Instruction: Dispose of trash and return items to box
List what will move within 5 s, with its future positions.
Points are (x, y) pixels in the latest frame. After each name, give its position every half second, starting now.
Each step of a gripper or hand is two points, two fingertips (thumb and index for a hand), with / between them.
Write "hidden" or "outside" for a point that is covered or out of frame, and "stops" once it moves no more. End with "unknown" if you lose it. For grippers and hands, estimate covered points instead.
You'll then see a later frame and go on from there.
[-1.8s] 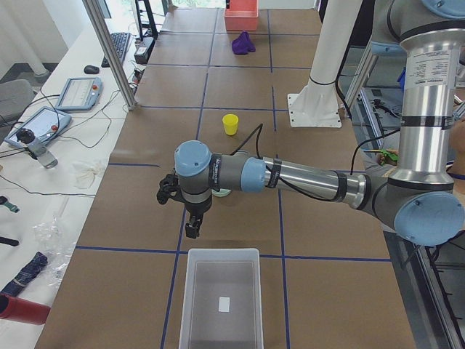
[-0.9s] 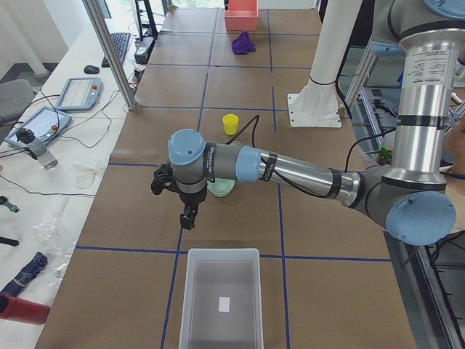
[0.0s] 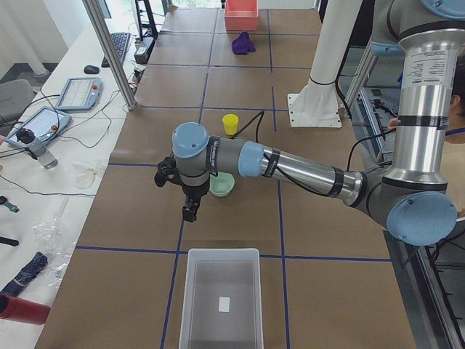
yellow cup: (230, 124) (230, 124) (230, 124) (230, 124) (230, 124) (230, 124) (231, 123) (232, 119) (225, 114) (208, 122) (205, 180)
robot's left gripper: (193, 217)/(204, 194) (202, 167)/(210, 147) (218, 127)/(220, 111) (224, 129)/(224, 113) (231, 131)/(229, 117) (235, 135)/(234, 121) (236, 137)/(234, 125) (235, 131)/(235, 127) (223, 110)/(223, 110) (208, 124)/(208, 124) (200, 197)/(200, 197)

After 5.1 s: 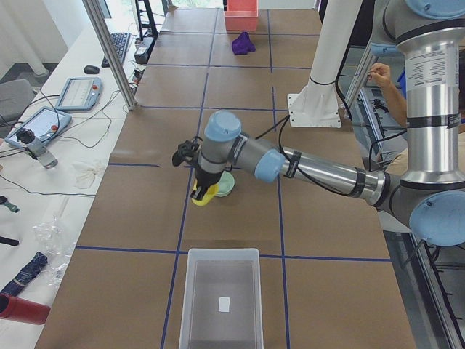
yellow cup: (204, 193) (218, 261) hidden hidden hidden (228, 270) stops
purple cloth: (243, 44) (243, 44) (243, 44) (243, 44) (243, 44) (243, 43) (242, 40) (241, 37) (240, 32) (241, 21) (243, 9)
seated person's hand: (368, 76)/(371, 70) (369, 75)/(372, 70) (369, 75)/(372, 70) (368, 75)/(371, 69) (367, 75)/(370, 69) (368, 77)/(371, 71) (370, 83)/(373, 76) (373, 89)/(374, 82) (374, 92)/(376, 86) outside outside
robot's left gripper: (198, 218)/(198, 217) (212, 280)/(213, 279) (225, 280)/(226, 279) (225, 282)/(228, 276) (207, 272)/(219, 247) (196, 242)/(204, 215) (196, 234)/(204, 208) (197, 232)/(204, 206) (198, 224)/(206, 199) (195, 208)/(203, 184) (198, 193)/(204, 172)
robot's right gripper: (226, 12)/(225, 6) (226, 12)/(225, 7) (227, 13)/(226, 7) (228, 14)/(227, 8) (230, 20)/(229, 15) (239, 32)/(238, 27) (245, 38)/(244, 33) (245, 39)/(244, 37) (236, 14)/(236, 14) outside outside

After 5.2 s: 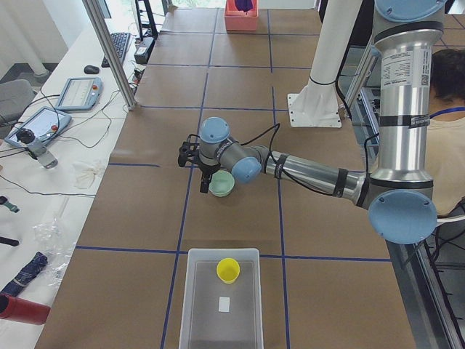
light green bowl: (220, 183) (220, 183) (220, 183) (220, 183) (220, 183) (220, 183) (220, 179) (220, 174) (219, 225) (219, 283) (218, 321)
purple cloth: (243, 4) (245, 13) stops
robot's left gripper: (204, 191)/(209, 171) (213, 196)/(217, 177) (220, 203)/(223, 184) (220, 203)/(223, 186) (221, 201)/(223, 190) (222, 200)/(224, 192) (222, 194)/(222, 193) (217, 186)/(217, 186) (198, 254)/(198, 253) (193, 318)/(194, 317) (210, 340)/(210, 339)
robot's right gripper: outside outside outside (238, 0)/outside (238, 1)/outside (238, 1)/outside (238, 1)/outside (237, 1)/outside (235, 3)/outside (235, 6)/(234, 2) (235, 8)/(235, 4)

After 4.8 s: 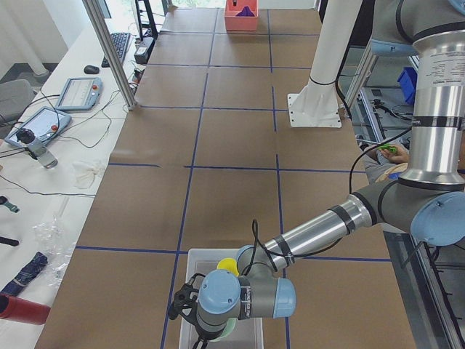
robot's left gripper: (204, 339)/(205, 338) (216, 337)/(216, 336) (207, 338)/(213, 321) (185, 291)/(196, 262) (195, 249)/(205, 222) (204, 235)/(211, 210) (208, 238)/(215, 213) (215, 244)/(221, 218) (214, 243)/(220, 217) (209, 236)/(216, 211) (193, 225)/(202, 201)

